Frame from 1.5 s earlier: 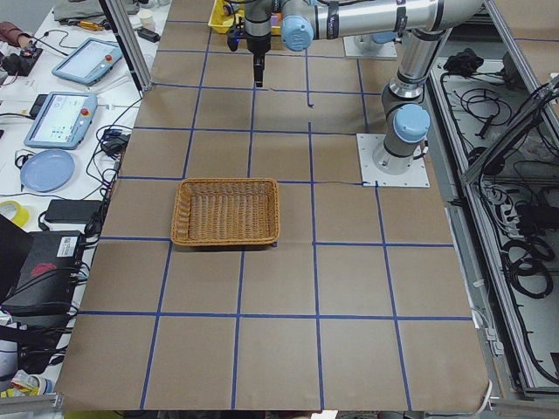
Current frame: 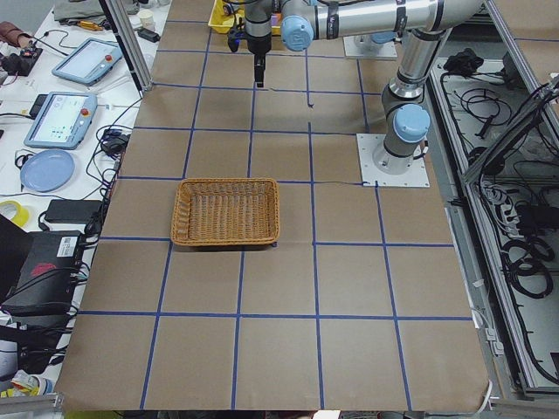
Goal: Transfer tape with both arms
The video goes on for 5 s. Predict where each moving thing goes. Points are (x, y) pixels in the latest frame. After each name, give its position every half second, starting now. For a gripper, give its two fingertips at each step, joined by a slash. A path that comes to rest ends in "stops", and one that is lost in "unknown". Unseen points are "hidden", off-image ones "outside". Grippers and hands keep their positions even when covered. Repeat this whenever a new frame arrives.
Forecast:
yellow tape roll: hidden hidden hidden hidden hidden hidden hidden hidden hidden (235, 22) (236, 52)
left gripper: outside outside outside outside outside outside outside outside outside (235, 19)/(235, 15) (236, 49)/(236, 45)

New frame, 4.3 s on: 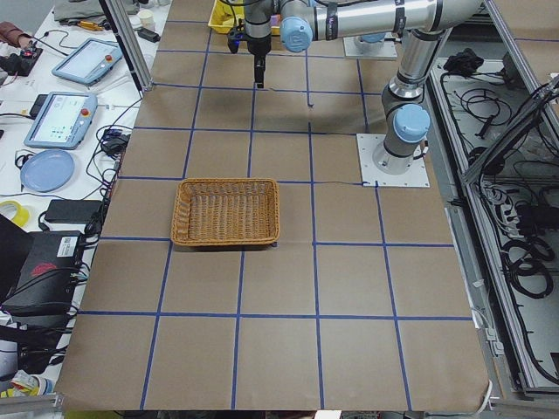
yellow tape roll: (234, 10) (235, 41) (237, 70) (239, 84) stops
left gripper: (234, 8)/(234, 3) (235, 38)/(235, 34) (237, 67)/(237, 63) (238, 80)/(238, 76) (238, 65)/(238, 61) outside outside outside outside outside outside
right gripper: (259, 88)/(259, 84) (259, 89)/(259, 84) (259, 89)/(259, 85) (259, 89)/(259, 85) (259, 89)/(259, 85) (257, 86)/(257, 82) (254, 83)/(254, 78) (249, 85)/(249, 80) (242, 91)/(242, 85) (237, 97)/(237, 89) (239, 95)/(239, 89)

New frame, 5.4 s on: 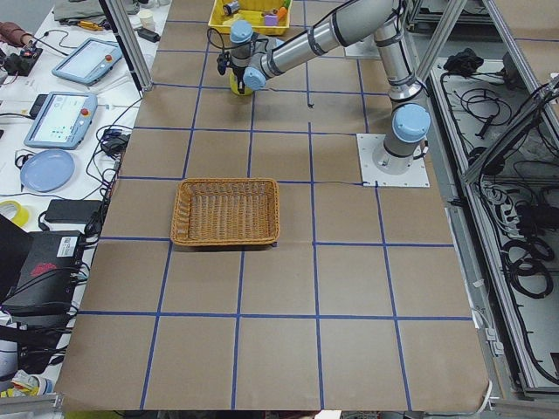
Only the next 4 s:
yellow tape roll: (241, 83) (234, 94) (230, 114) (231, 151) (237, 187) (239, 207) (238, 213) (238, 218) (238, 218)
right gripper: (241, 93)/(241, 89) (233, 105)/(233, 101) (227, 126)/(227, 122) (228, 165)/(228, 160) (232, 203)/(233, 198) (230, 206)/(232, 201) (223, 182)/(225, 176) (217, 156)/(218, 150) (242, 105)/(242, 100)

